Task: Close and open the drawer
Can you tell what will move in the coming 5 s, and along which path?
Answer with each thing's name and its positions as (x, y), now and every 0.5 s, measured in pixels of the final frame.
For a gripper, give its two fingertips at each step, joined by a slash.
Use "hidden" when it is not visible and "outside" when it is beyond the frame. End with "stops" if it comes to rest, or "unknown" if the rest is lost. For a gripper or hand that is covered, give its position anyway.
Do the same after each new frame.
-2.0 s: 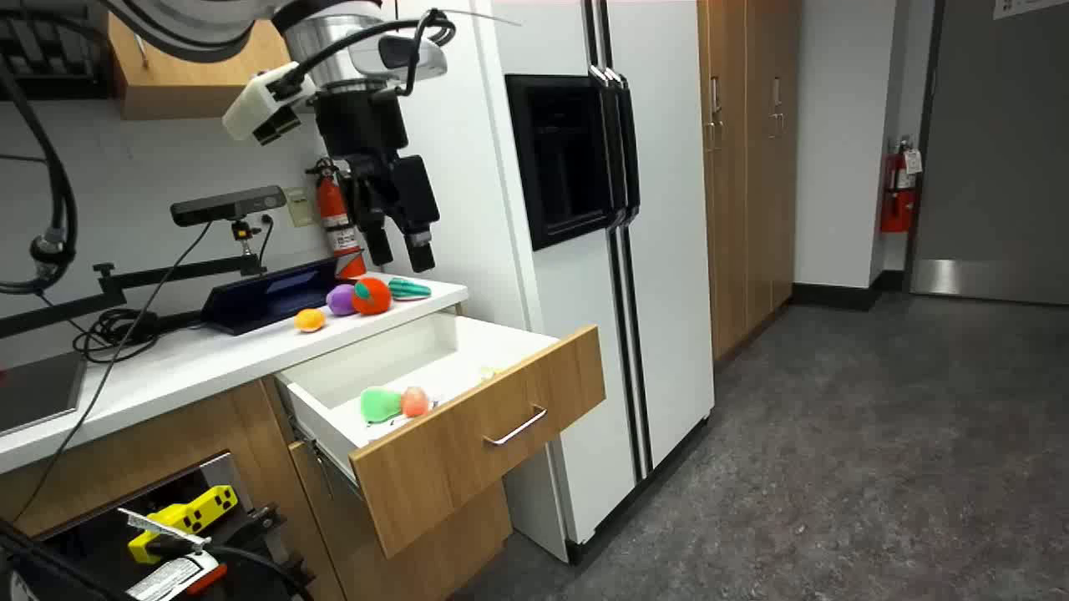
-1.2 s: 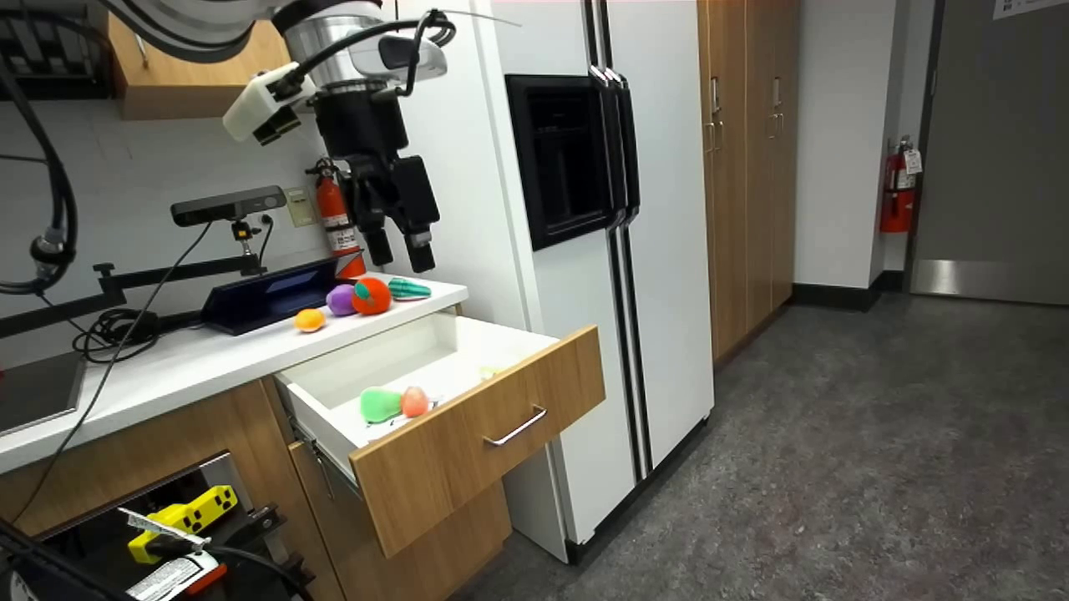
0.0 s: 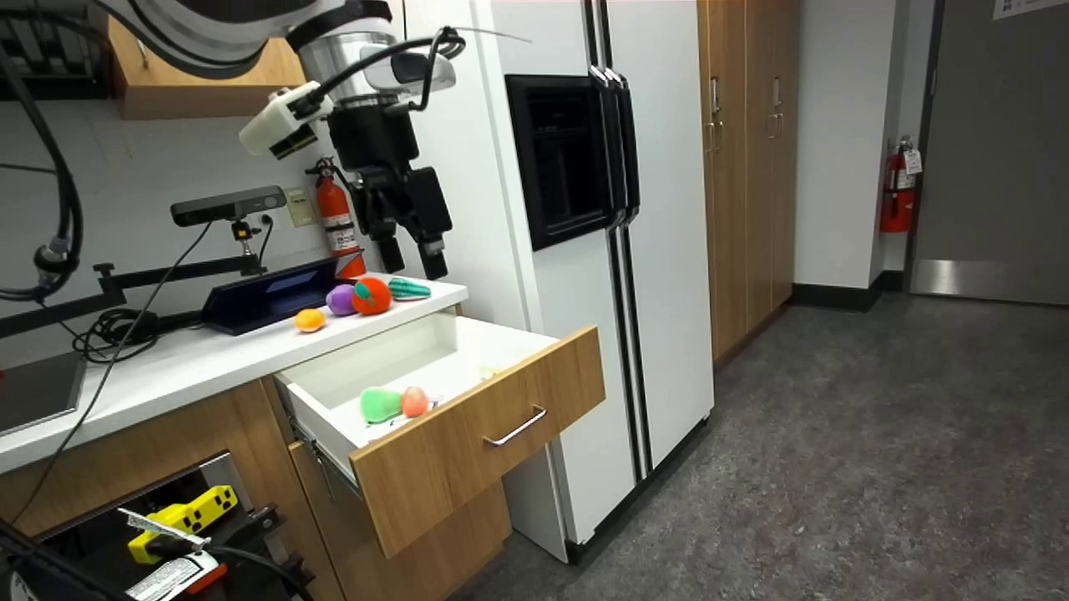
wooden drawer with metal handle: (444, 421) (444, 421) (444, 421) (444, 421) (444, 421) (444, 421) (444, 421) (444, 421) (444, 421) (436, 416) (426, 410)
gripper: (437, 277)/(398, 272) (475, 314)/(434, 305) (481, 319)/(439, 309) (496, 340)/(454, 327) (540, 353)/(496, 341) (566, 362)/(522, 351) (570, 365)/(526, 354) (572, 379)/(528, 367) (574, 393)/(531, 380) (546, 388)/(525, 379) (493, 375)/(493, 374)

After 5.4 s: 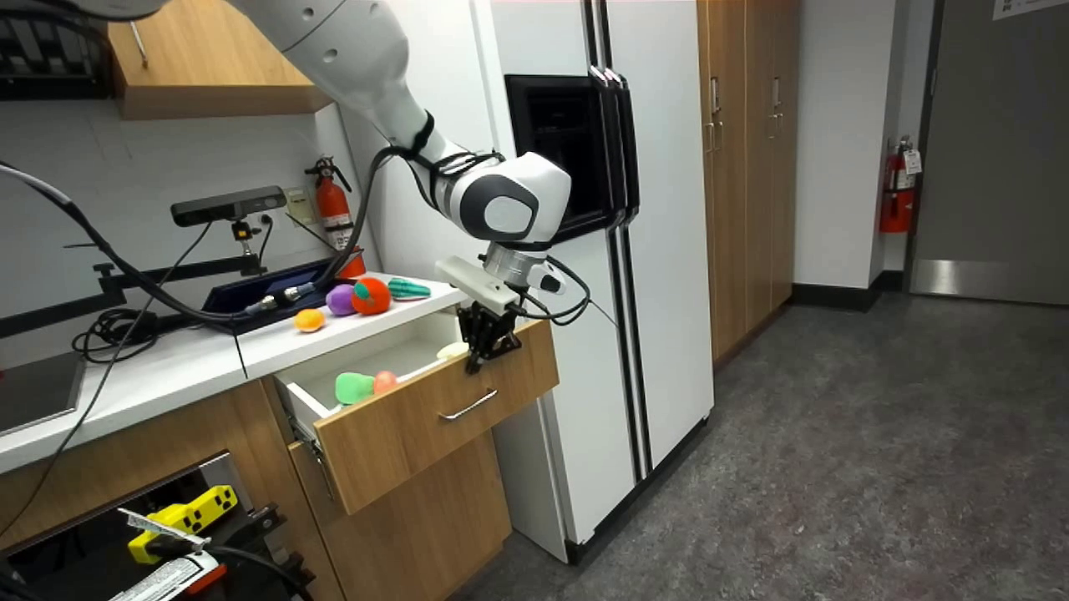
wooden drawer with metal handle: (418, 406) (407, 398) (396, 390) (386, 384) (378, 378) stops
gripper: (473, 373)/(472, 373) (451, 368)/(451, 368) (433, 366)/(433, 366) (417, 359)/(417, 359) (403, 347)/(403, 347) (400, 338)/(399, 338) (430, 345)/(430, 345) (438, 331)/(438, 331) (428, 312)/(427, 311) (447, 326)/(424, 320) (466, 324)/(421, 313)

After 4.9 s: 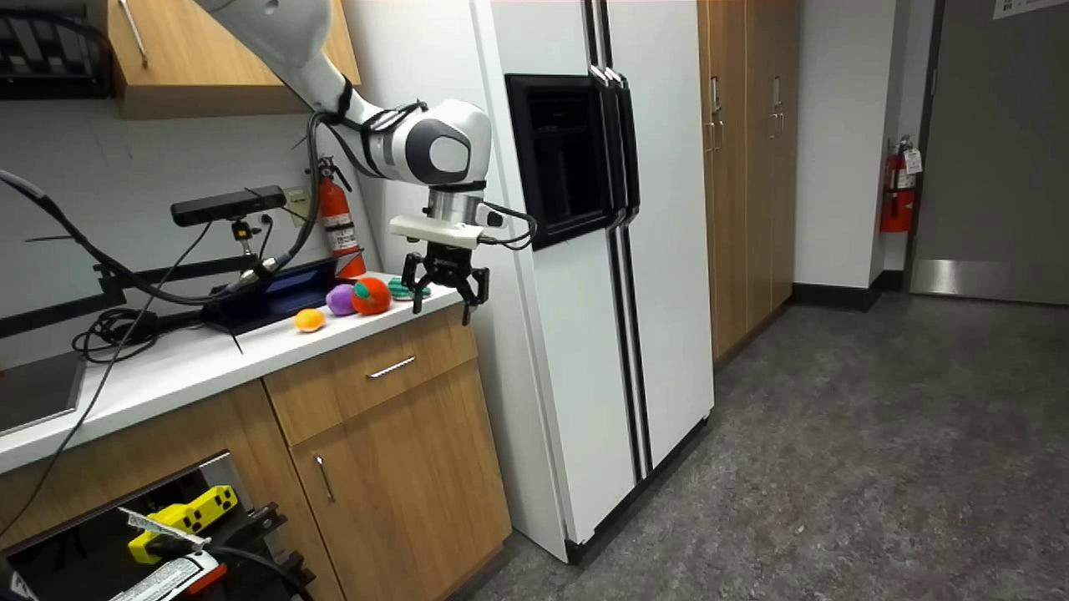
wooden drawer with metal handle: (371, 374) (371, 374) (371, 374) (371, 374) (371, 374) (371, 374) (371, 374) (371, 374) (374, 376) (382, 381) (389, 386)
gripper: (465, 324)/(421, 314) (466, 325)/(421, 314) (466, 326)/(421, 315) (461, 335)/(417, 324) (450, 345)/(408, 335) (447, 356)/(408, 344) (440, 366)/(403, 352) (432, 376)/(397, 359) (427, 388)/(395, 368) (434, 390)/(401, 371) (466, 390)/(430, 374)

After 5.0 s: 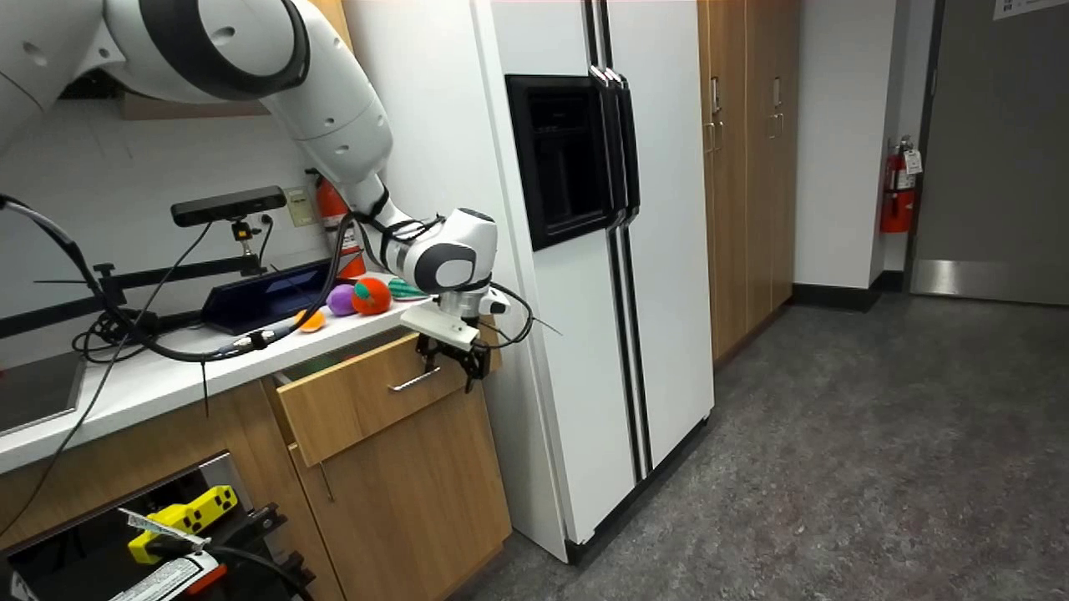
wooden drawer with metal handle: (389, 386) (399, 392) (401, 394) (401, 394) (401, 394) (402, 396) (413, 403) (421, 407) stops
gripper: (466, 390)/(430, 374) (485, 370)/(446, 356) (474, 319)/(432, 312) (441, 313)/(404, 310) (424, 339)/(411, 338) (434, 353)/(434, 353) (467, 349)/(467, 350) (496, 328)/(496, 328) (505, 298)/(504, 298) (485, 291)/(484, 291) (463, 281)/(463, 281)

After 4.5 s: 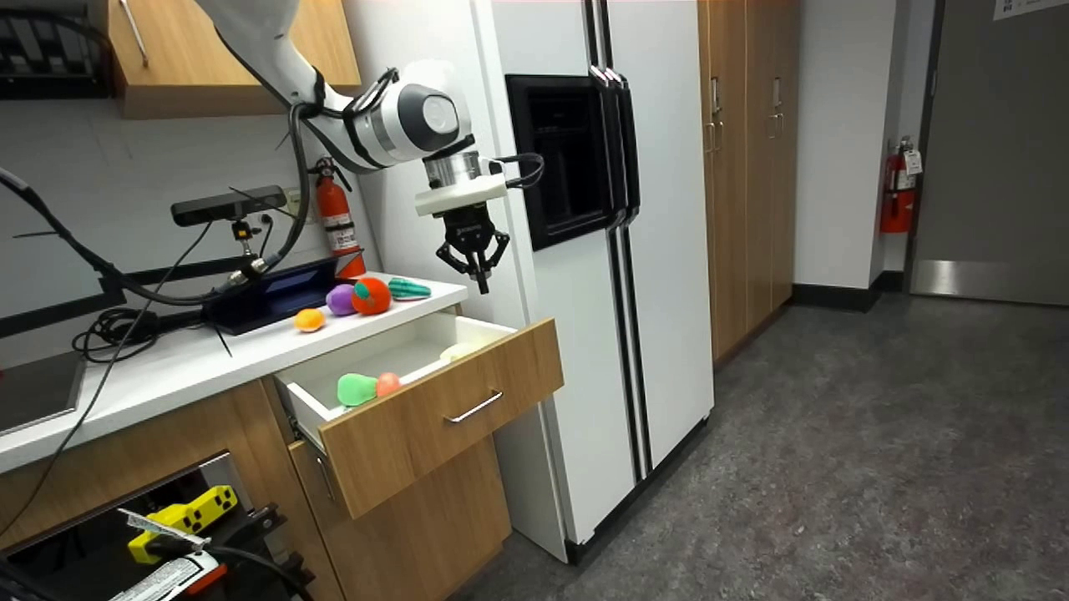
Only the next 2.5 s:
gripper: (487, 292)/(487, 292) (464, 281)/(464, 281) (466, 278)/(447, 281) (470, 273)/(425, 277) (461, 270)/(414, 272) (459, 270)/(412, 272)

